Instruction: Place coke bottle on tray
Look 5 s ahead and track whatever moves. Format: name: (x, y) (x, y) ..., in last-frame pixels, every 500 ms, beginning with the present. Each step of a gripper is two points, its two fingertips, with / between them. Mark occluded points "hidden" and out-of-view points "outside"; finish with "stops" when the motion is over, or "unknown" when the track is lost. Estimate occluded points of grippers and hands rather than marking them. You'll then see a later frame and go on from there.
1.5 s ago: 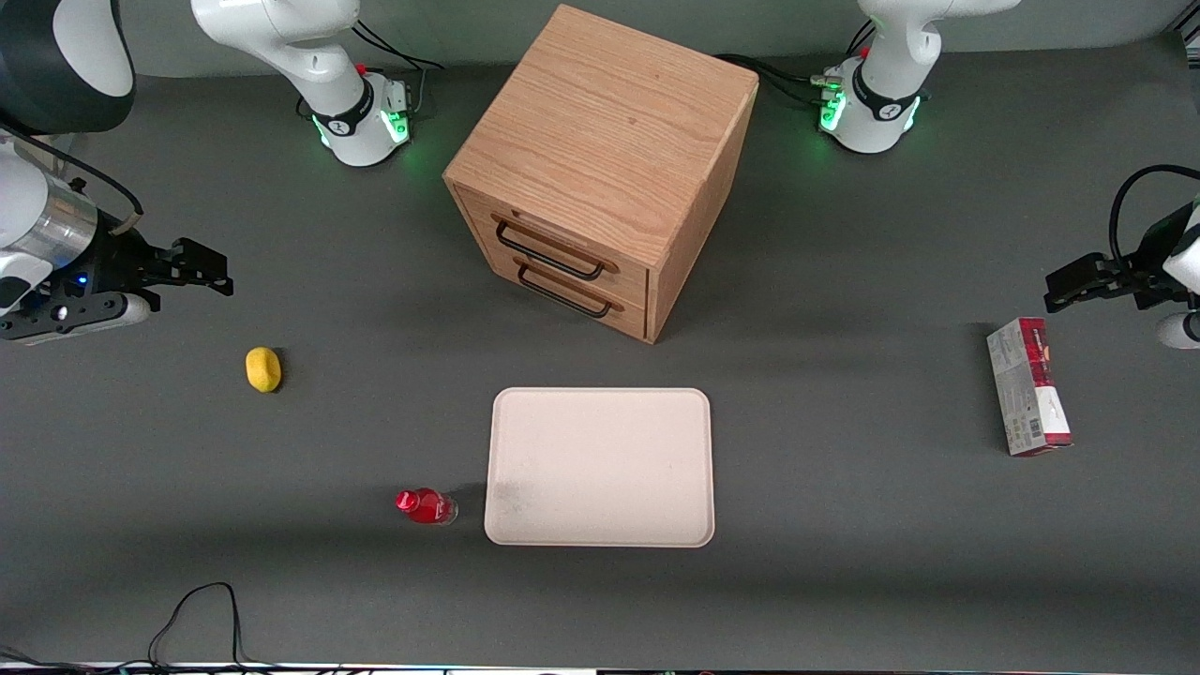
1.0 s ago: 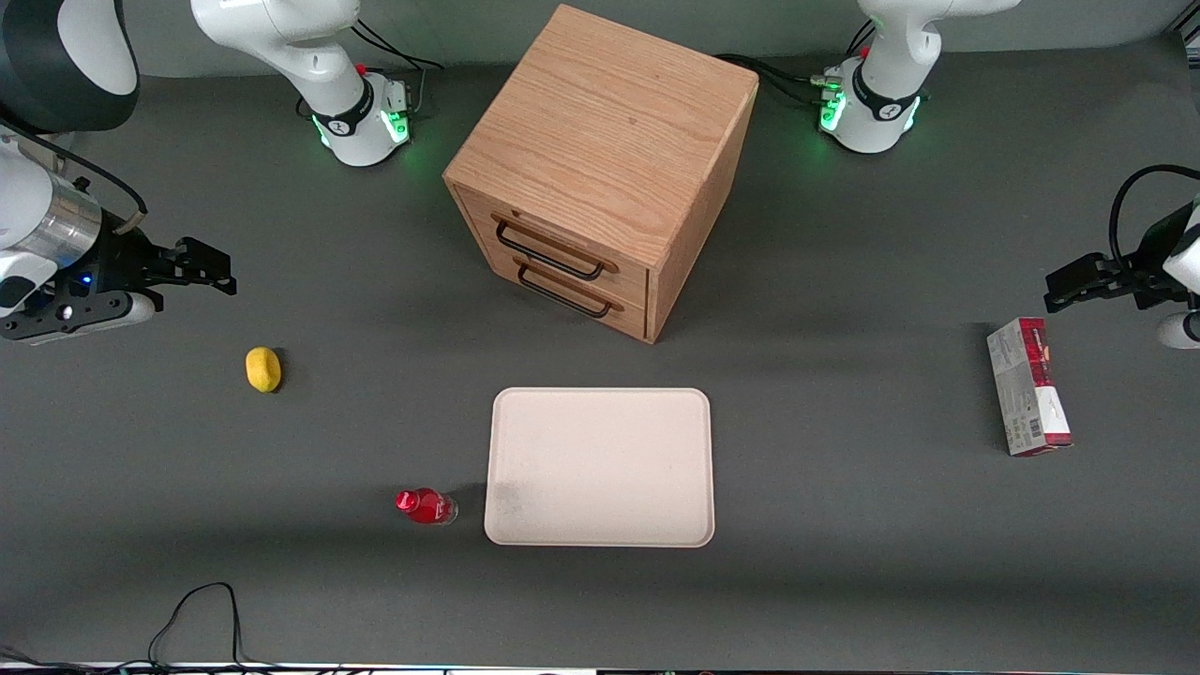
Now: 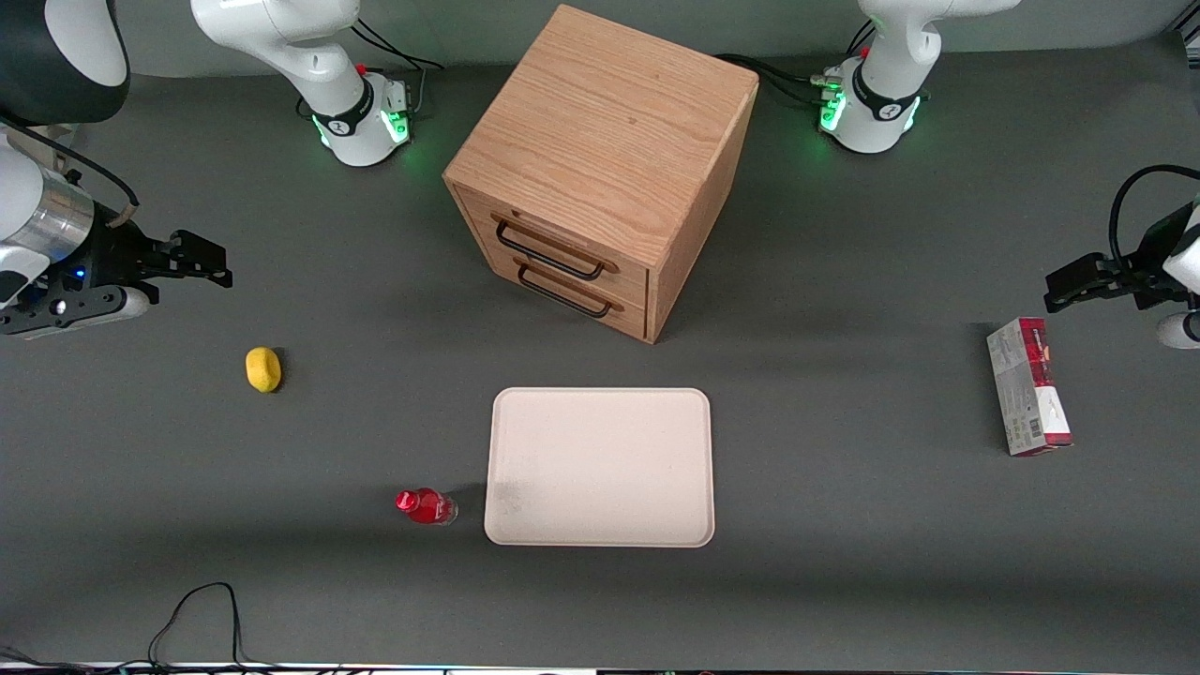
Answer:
gripper: (161, 296)/(228, 281) (157, 293)/(225, 277) (158, 295)/(226, 279) (179, 307)/(249, 294) (303, 393)/(371, 393) (305, 403)/(372, 404) (367, 490)/(427, 491) (366, 499)/(426, 500) (375, 501)/(434, 501) (393, 501)/(435, 501) (405, 500)/(424, 500)

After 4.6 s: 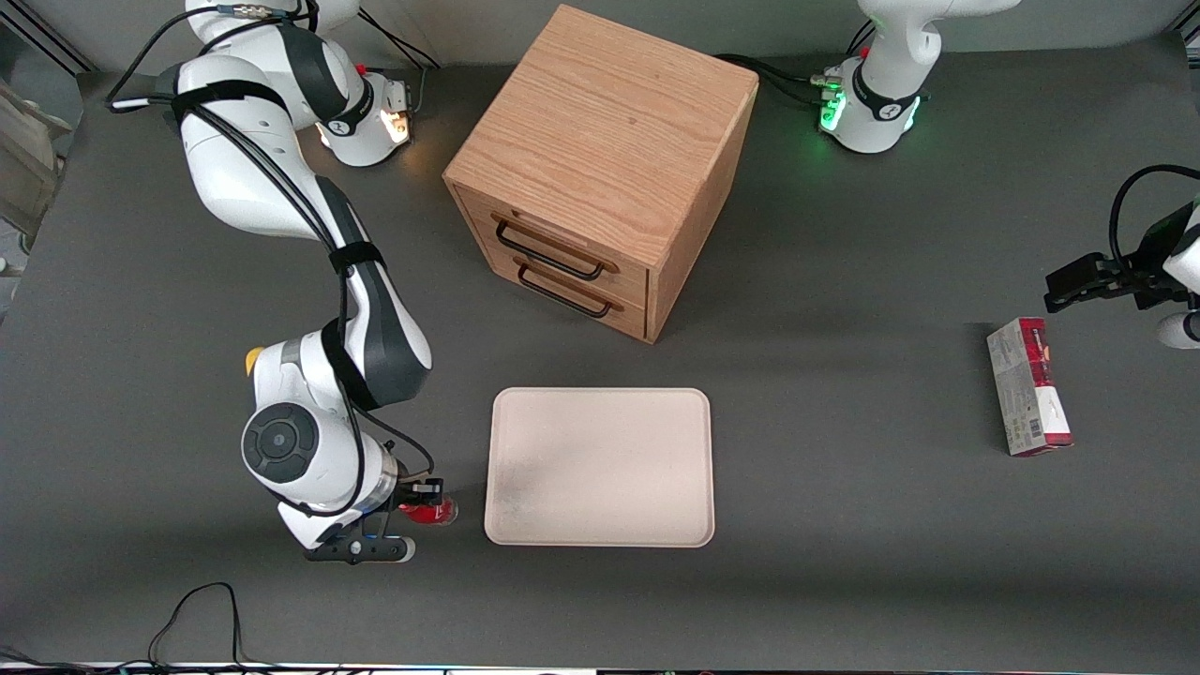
red coke bottle: (428, 506) (427, 506) (392, 443) (337, 395) (422, 457) (479, 501) (494, 505) stops
gripper: (398, 501)/(431, 501) (405, 497)/(424, 498) (360, 439)/(381, 440) (281, 375)/(305, 376) (387, 447)/(407, 452) (453, 495)/(471, 502) (474, 489)/(492, 494) (478, 487)/(496, 492) (472, 482)/(511, 492) (462, 480)/(517, 494) (423, 442)/(484, 440)

